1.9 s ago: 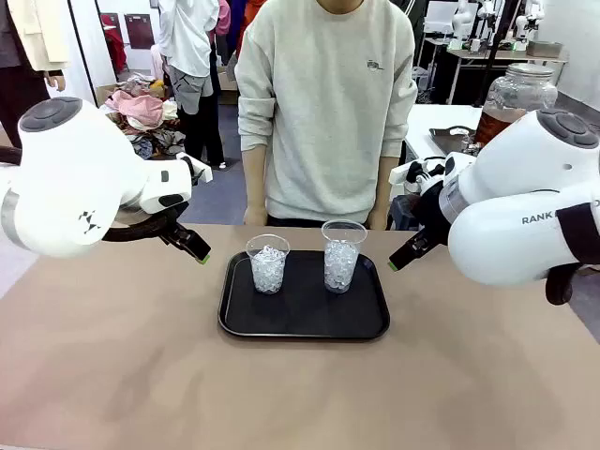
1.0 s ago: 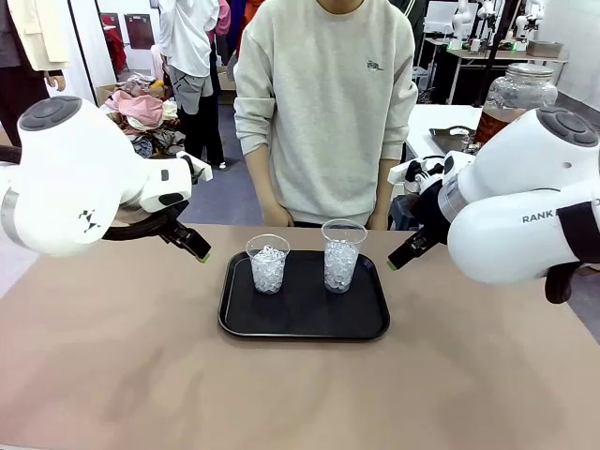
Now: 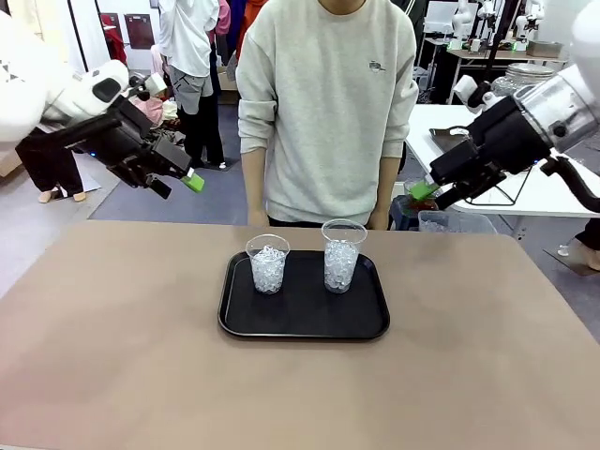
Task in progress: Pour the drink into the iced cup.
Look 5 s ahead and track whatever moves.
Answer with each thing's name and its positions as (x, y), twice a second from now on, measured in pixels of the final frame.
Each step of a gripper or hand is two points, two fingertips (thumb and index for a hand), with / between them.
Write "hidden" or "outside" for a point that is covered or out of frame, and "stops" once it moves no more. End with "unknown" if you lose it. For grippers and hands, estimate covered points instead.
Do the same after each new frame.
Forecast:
hand on the left: (267, 229)/(261, 236) (262, 224)/(257, 231) (262, 223)/(256, 231) (262, 224)/(257, 231) (266, 226)/(260, 233) (267, 227)/(261, 235) (265, 228)/(259, 235) (261, 227)/(255, 235) (258, 185)/(256, 199) (307, 186)/(320, 205) (325, 195)/(341, 221)
hand on the right: (368, 229)/(374, 237) (368, 228)/(374, 236) (366, 227)/(372, 235) (366, 227)/(371, 235) (366, 228)/(372, 236) (365, 227)/(370, 236) (361, 227)/(366, 235) (357, 225)/(362, 234) (355, 223)/(359, 231) (352, 218)/(357, 225) (355, 217)/(359, 224)
robot's left gripper: (198, 186)/(170, 193) (196, 189)/(168, 199) (195, 185)/(167, 198) (185, 173)/(162, 202) (183, 169)/(171, 207) (188, 162)/(182, 202) (182, 162)/(179, 201) stops
robot's right gripper: (434, 209)/(409, 198) (432, 214)/(411, 201) (438, 215)/(416, 199) (448, 212)/(434, 176) (445, 211)/(442, 165) (438, 211)/(439, 167) stops

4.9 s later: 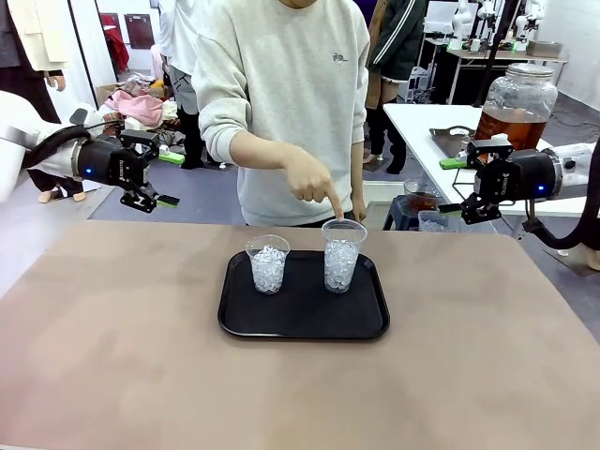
hand on the left: (325, 194)/(341, 220) (324, 198)/(339, 225) (327, 194)/(341, 222) (326, 193)/(340, 221) (323, 192)/(337, 219) (322, 191)/(337, 218) (323, 191)/(337, 218) (326, 190)/(340, 217) (325, 190)/(339, 217) (324, 190)/(338, 217) (318, 192)/(330, 216)
hand on the right: (354, 216)/(358, 223) (358, 222)/(363, 229) (366, 227)/(371, 234) (369, 228)/(374, 236) stops
robot's right gripper: (437, 211)/(438, 168) (437, 211)/(438, 168) (433, 200)/(438, 164) (420, 203)/(430, 181) (420, 204)/(430, 183) (409, 204)/(420, 198) (398, 211)/(405, 223) (395, 219)/(398, 236) (395, 219)/(399, 236) (382, 235)/(388, 258) (375, 243)/(380, 269)

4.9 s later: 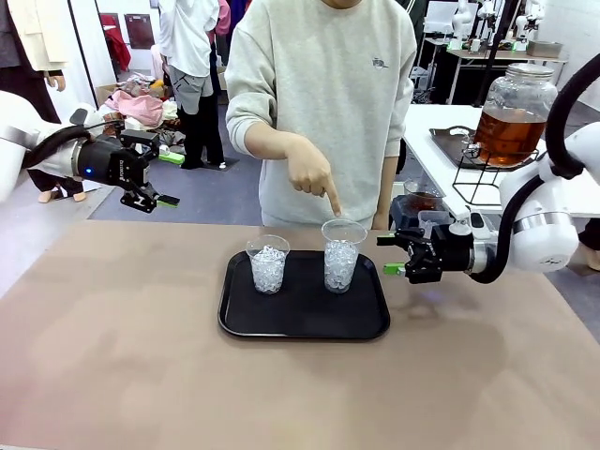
tall clear plastic cup with ice: (341, 257) (341, 257) (341, 257) (341, 257) (341, 257) (340, 256) (339, 256) (337, 255) (335, 255) (333, 254) (333, 248)
hand on the left: (324, 190)/(338, 217) (291, 196)/(295, 214) (257, 202)/(251, 211) (259, 216)/(256, 224) (256, 224)/(250, 232) stops
robot's right gripper: (376, 242)/(382, 268) (368, 243)/(372, 268) (359, 240)/(362, 265) (354, 244)/(358, 268) (350, 246)/(354, 269) (344, 247)/(348, 270) (337, 248)/(340, 270) (335, 247)/(337, 269) (329, 247)/(330, 267) (325, 246)/(325, 265) (322, 247)/(322, 261)

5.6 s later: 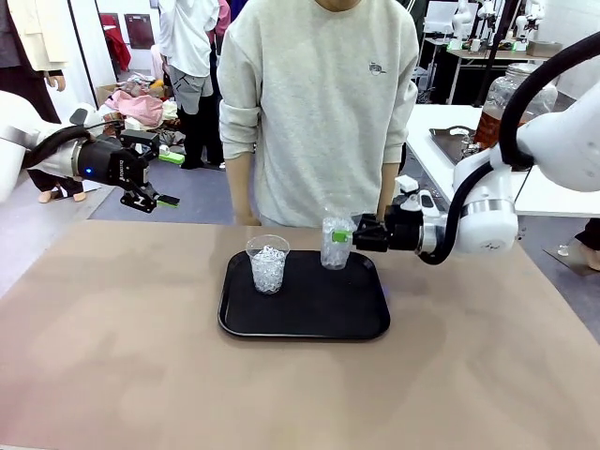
tall clear plastic cup with ice: (337, 231) (345, 195) stops
hand on the left: (260, 224)/(253, 232) (260, 224)/(253, 232) (258, 224)/(251, 232) (255, 224)/(249, 232) (253, 225)/(246, 232) (245, 225)/(239, 233) (244, 225)/(237, 233) (250, 225)/(244, 233) (255, 225)/(248, 233) stops
hand on the right: (371, 231)/(376, 238) (371, 231)/(376, 238) (368, 229)/(373, 236) (347, 195)/(370, 197) (325, 162)/(367, 157) (323, 168)/(364, 163) (322, 172)/(363, 166) (322, 172)/(362, 165) (322, 172)/(361, 164) stops
robot's right gripper: (328, 226)/(329, 239) (333, 191)/(335, 201) (333, 189)/(336, 199) (333, 190)/(336, 199) (333, 190)/(336, 199) (333, 190)/(336, 199) (333, 190)/(336, 199) (333, 190)/(336, 199) (333, 189)/(336, 199) (334, 189)/(337, 199) (359, 192)/(363, 204)

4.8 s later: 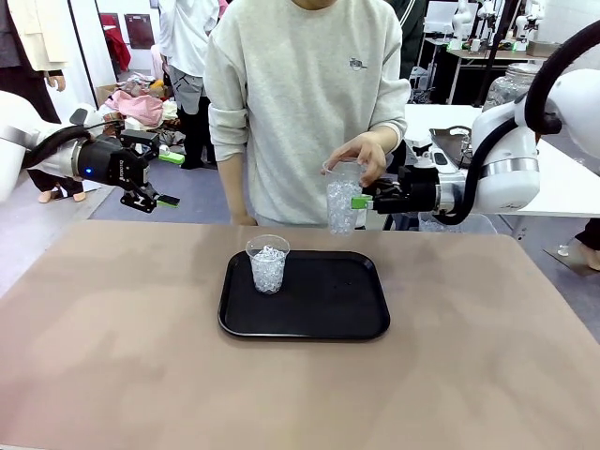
tall clear plastic cup with ice: (344, 196) (341, 194) (340, 192) (341, 189) (341, 185) (361, 171) (404, 159) (433, 166) (445, 170) (448, 169) (451, 168)
hand on the left: (256, 225)/(249, 233) (255, 225)/(248, 233) (252, 225)/(246, 233) (250, 225)/(244, 233) (248, 224)/(241, 233) (301, 204)/(295, 213) (403, 158)/(407, 163) (454, 141)/(460, 138) (472, 136)/(477, 130) (475, 136)/(480, 130) (478, 135)/(484, 129)
hand on the right: (322, 172)/(360, 163) (319, 170)/(355, 161) (319, 169)/(355, 159) (320, 166)/(358, 158) (322, 160)/(360, 155) (346, 149)/(378, 148) (387, 144)/(411, 143) (425, 158)/(448, 152) (442, 164)/(463, 155) stops
robot's right gripper: (345, 190)/(350, 202) (380, 199)/(385, 212) (412, 215)/(420, 237) (420, 223)/(431, 245) stops

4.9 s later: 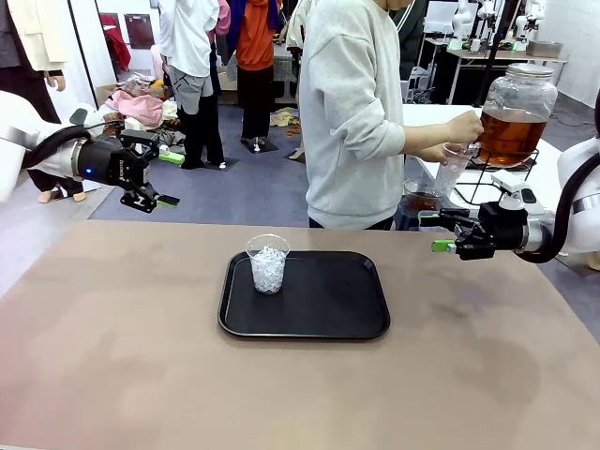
hand on the right: (446, 162)/(463, 152) (445, 162)/(463, 153) (444, 162)/(462, 154) (444, 162)/(462, 154) (444, 161)/(462, 154) (444, 161)/(462, 154) (444, 161)/(462, 154) (444, 161)/(462, 154) (444, 161)/(462, 154) (443, 160)/(462, 154) (433, 161)/(452, 155)

